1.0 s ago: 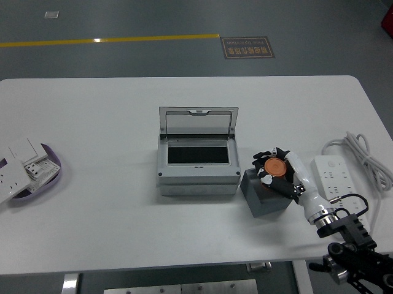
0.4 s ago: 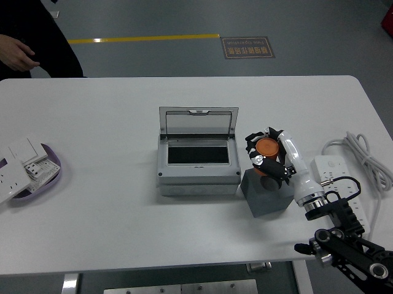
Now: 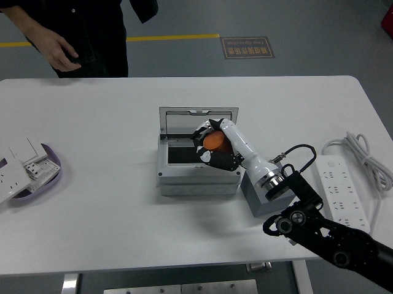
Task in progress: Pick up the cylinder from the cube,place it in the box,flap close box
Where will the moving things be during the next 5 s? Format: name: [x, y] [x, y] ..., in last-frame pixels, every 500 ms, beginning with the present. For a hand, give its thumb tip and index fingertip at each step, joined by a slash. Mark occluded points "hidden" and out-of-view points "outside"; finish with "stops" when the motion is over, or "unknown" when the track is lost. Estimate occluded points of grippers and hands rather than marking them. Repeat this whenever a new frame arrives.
orange cylinder: [218, 145] [194, 150] [203, 148] [198, 149] hidden hidden hidden hidden hidden hidden hidden
transparent hinged box lid: [198, 121] [198, 121] [198, 121] [198, 121] [198, 122] [197, 123] [197, 123] [197, 135] [201, 151] stops
white and black robot hand: [198, 149]/[192, 137] [176, 158]/[170, 146] [187, 154]/[182, 145] [180, 158]/[173, 141] [170, 154]/[174, 133] [168, 122]/[173, 98] [178, 119]/[182, 100] [188, 146]/[184, 123] [187, 164]/[190, 147] [220, 127]/[223, 111] [281, 113]/[277, 91]
human hand on the left: [78, 56]/[81, 66] [149, 92]/[149, 104] [172, 108]/[160, 120] [172, 108]/[160, 121] [173, 108]/[160, 121] [174, 110]/[160, 121] [173, 110]/[159, 121] [175, 114]/[162, 123] [167, 107]/[155, 115] [11, 34]/[15, 44] outside
human hand on the right: outside outside [221, 108]/[237, 132] [222, 108]/[236, 132] [223, 108]/[237, 133] [223, 109]/[237, 132] [223, 109]/[237, 133] [223, 113]/[237, 124] [227, 113]/[230, 115] [85, 69]/[85, 75] outside

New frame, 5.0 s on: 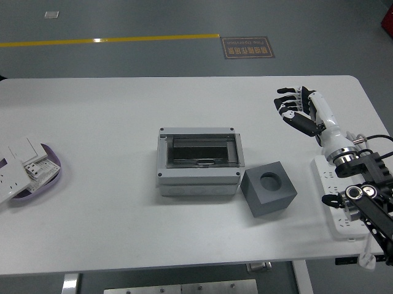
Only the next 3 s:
white and black robot hand: [281, 113]/[277, 91] [318, 109]/[316, 83] [310, 110]/[316, 81] [308, 106]/[312, 75] [309, 102]/[312, 74] [309, 104]/[310, 78] [309, 106]/[311, 80]

